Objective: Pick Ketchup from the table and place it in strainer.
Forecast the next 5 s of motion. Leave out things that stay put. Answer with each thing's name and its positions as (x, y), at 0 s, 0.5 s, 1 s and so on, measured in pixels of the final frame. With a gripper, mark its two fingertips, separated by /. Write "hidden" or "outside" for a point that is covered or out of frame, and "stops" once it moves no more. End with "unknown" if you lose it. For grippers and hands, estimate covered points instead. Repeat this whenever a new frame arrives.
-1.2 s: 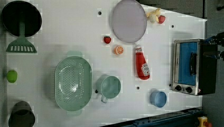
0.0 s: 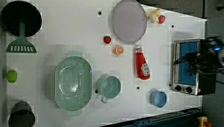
red ketchup bottle: (142, 65) (142, 65) (142, 65) (141, 65) (154, 59) (168, 54) (181, 48) (128, 65) (105, 75) (84, 84) (71, 89)
robot gripper: (174, 63)/(187, 71) (161, 66)/(173, 72) (149, 69)/(159, 72) (136, 72)/(145, 73) (148, 68)/(157, 69) (160, 63)/(170, 64) (172, 58)/(183, 60) (118, 76)/(127, 79) (112, 78)/(123, 82) (109, 79)/(121, 83) (131, 71)/(150, 80)

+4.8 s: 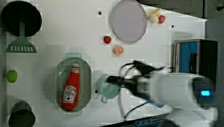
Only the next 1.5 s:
robot gripper: (107, 80)/(120, 84) (146, 69)/(162, 80) (171, 65)/(183, 79) (195, 62)/(204, 79)

